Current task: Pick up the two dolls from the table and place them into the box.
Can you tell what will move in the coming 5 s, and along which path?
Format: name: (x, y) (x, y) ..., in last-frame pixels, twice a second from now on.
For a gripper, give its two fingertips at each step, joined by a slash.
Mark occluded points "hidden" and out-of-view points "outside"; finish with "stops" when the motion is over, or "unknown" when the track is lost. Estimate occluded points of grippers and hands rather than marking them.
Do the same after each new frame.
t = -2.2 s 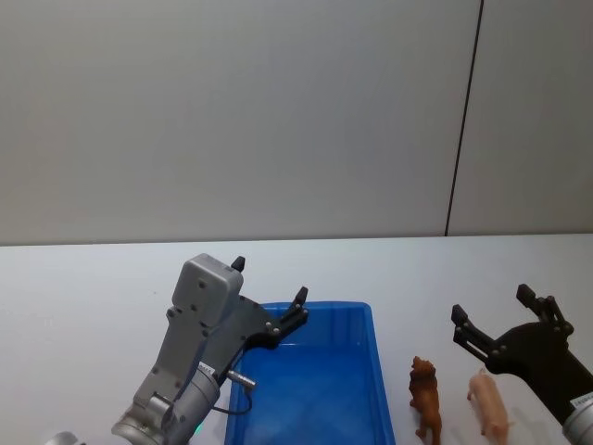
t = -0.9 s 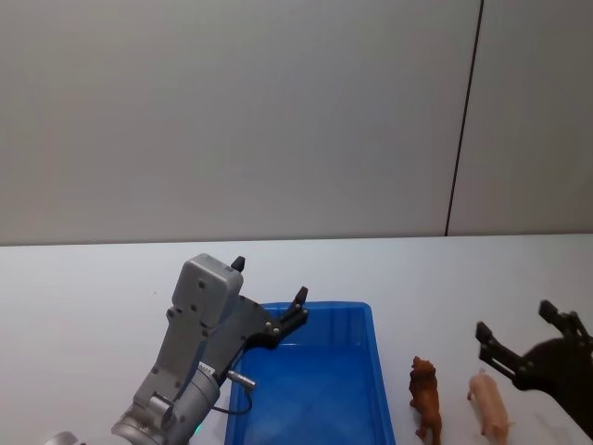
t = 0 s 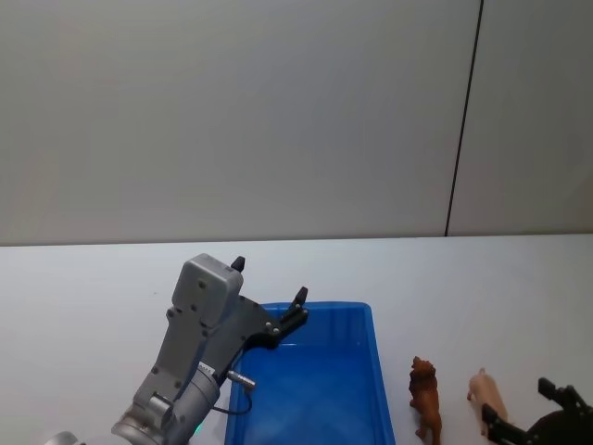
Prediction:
pink toy pig: (489, 408) (489, 408) (489, 408) (483, 403) (479, 364) (466, 332) (413, 366) (361, 400) (319, 427) stops
robot's right gripper: (485, 411)/(538, 385) (476, 432)/(527, 408) (468, 433)/(510, 414) (473, 423)/(493, 415) (480, 391)/(500, 382) (459, 335)/(479, 324) (392, 333)/(410, 320) (332, 361)/(363, 334) (341, 359)/(388, 322) (394, 368)/(444, 337) (416, 400)/(466, 373)

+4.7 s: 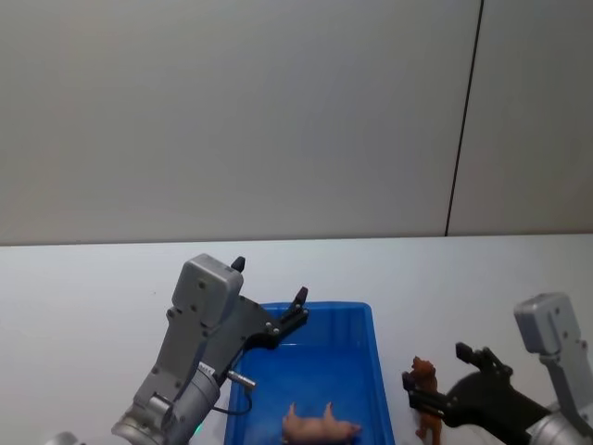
pink toy pig: (319, 427) (319, 427) (319, 427) (319, 427) (319, 427) (319, 427) (310, 432) stops
brown toy lion: (425, 398) (425, 398) (425, 398) (423, 391) (414, 351) (406, 311) (350, 375) (334, 388) stops
robot's left gripper: (241, 261)/(300, 290) (241, 261)/(300, 290) (241, 261)/(300, 290) (241, 261)/(300, 290) (241, 261)/(300, 290) (241, 261)/(300, 290) (241, 261)/(300, 290) (241, 261)/(300, 290) (241, 261)/(300, 290) (239, 262)/(298, 291) (200, 280)/(260, 307)
robot's right gripper: (406, 379)/(456, 350) (416, 411)/(465, 386) (410, 423)/(449, 404) (421, 416)/(438, 408) (431, 379)/(446, 372) (412, 334)/(427, 325) (358, 329)/(379, 314) (336, 331)/(379, 302) (375, 342)/(422, 309) (402, 357)/(448, 323) (410, 362)/(456, 327)

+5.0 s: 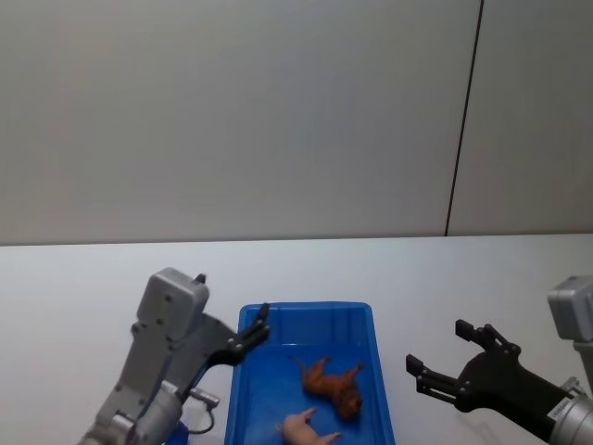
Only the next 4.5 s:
blue toy duck: (169, 432) (169, 432) (169, 432) (169, 432) (169, 431) (171, 424) (179, 408) (214, 355) (262, 349) (302, 389)
robot's left gripper: (200, 280)/(260, 307) (157, 325)/(218, 348) (137, 369)/(199, 389) (129, 401)/(190, 419) (135, 417)/(194, 434) (154, 431)/(188, 441) (158, 408)/(185, 417) (184, 342)/(207, 350) (251, 308)/(287, 326) (259, 291)/(315, 323)

